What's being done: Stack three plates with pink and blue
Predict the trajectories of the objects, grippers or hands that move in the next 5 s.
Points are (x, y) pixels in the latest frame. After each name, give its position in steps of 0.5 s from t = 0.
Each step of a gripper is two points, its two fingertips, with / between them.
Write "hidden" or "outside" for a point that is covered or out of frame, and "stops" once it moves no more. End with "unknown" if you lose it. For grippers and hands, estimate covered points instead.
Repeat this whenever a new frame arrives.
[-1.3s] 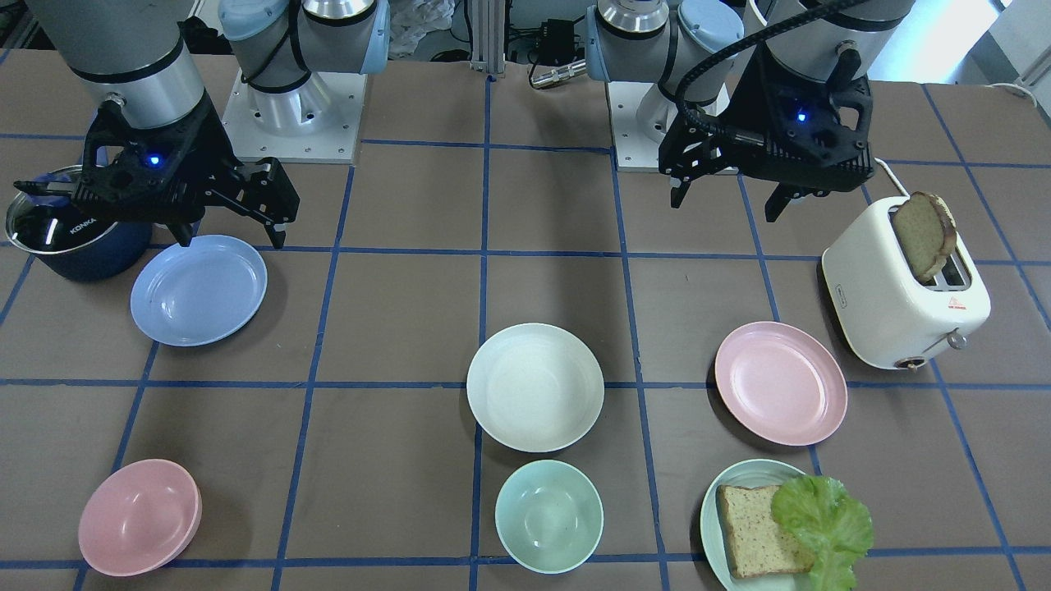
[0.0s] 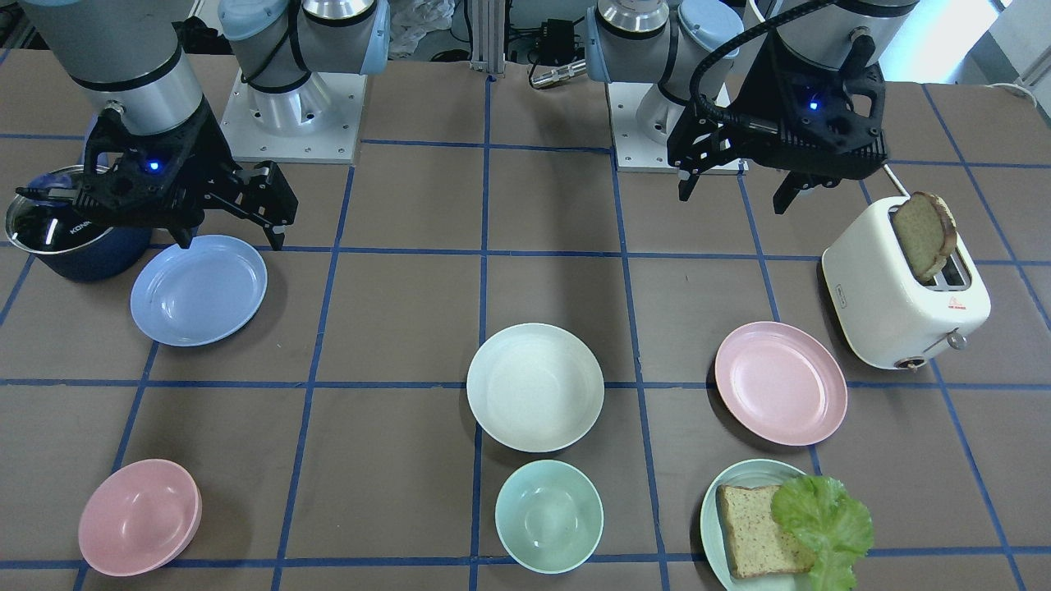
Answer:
pink plate: (780, 382) (780, 382) (780, 382) (780, 382) (765, 382) (727, 381) (687, 381) (635, 383) (584, 385) (537, 387) (537, 387)
blue plate: (199, 291) (199, 291) (199, 291) (199, 291) (199, 291) (199, 291) (198, 291) (191, 292) (185, 293) (188, 297) (291, 329)
robot's left gripper: (772, 208)/(686, 197) (774, 255)/(695, 248) (765, 349)/(700, 348) (745, 381)/(693, 381) (717, 389)/(708, 389) (700, 382)/(696, 382) (608, 366)/(605, 365) (499, 350)/(496, 349) (485, 370)/(478, 369) (555, 346)/(492, 341) (614, 273)/(531, 268)
robot's right gripper: (277, 244)/(193, 242) (257, 245)/(173, 245) (163, 249)/(80, 251) (87, 243)/(15, 246) (107, 271)/(45, 271) (147, 290)/(89, 292) (165, 294)/(116, 297) (152, 295)/(145, 296) (140, 292)/(137, 293) (107, 289)/(104, 289) (163, 307)/(160, 307)

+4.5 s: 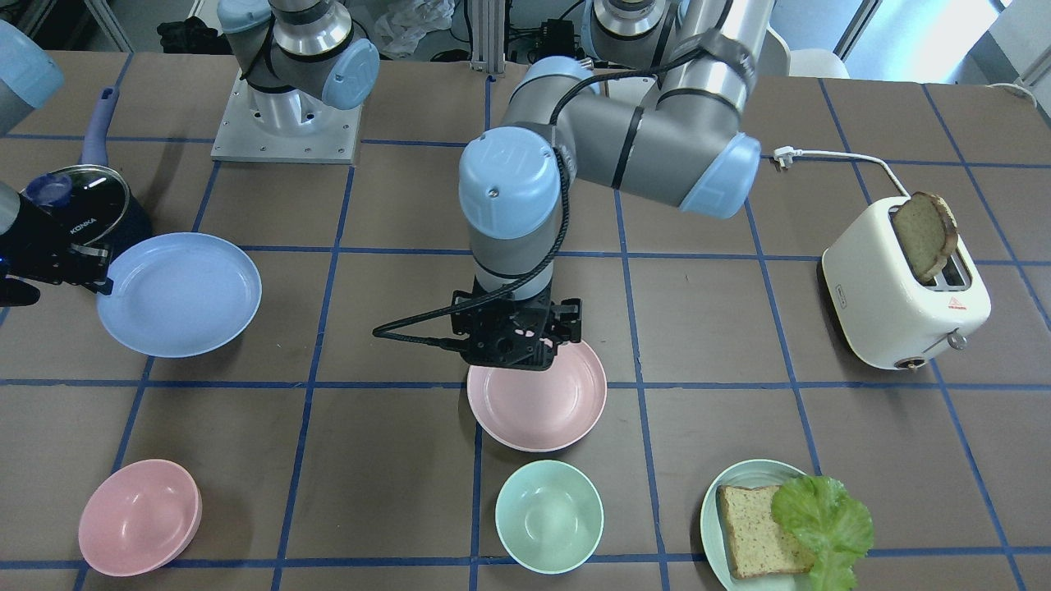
blue plate: (179, 294) (282, 327) (385, 359) (466, 375) (520, 373) (528, 379) (535, 384) stops
robot's left gripper: (547, 350)/(487, 346) (611, 277)/(529, 271) (630, 261)/(545, 256) (660, 263)/(574, 261) (671, 262)/(585, 261) stops
robot's right gripper: (110, 288)/(106, 289) (152, 304)/(149, 304) (296, 338)/(293, 337) (422, 350)/(419, 350) (457, 343)/(454, 342) (465, 344)/(459, 343) (437, 374)/(391, 366) (307, 355)/(229, 350) (261, 234)/(169, 236) (264, 220)/(173, 222) (259, 227)/(169, 225)

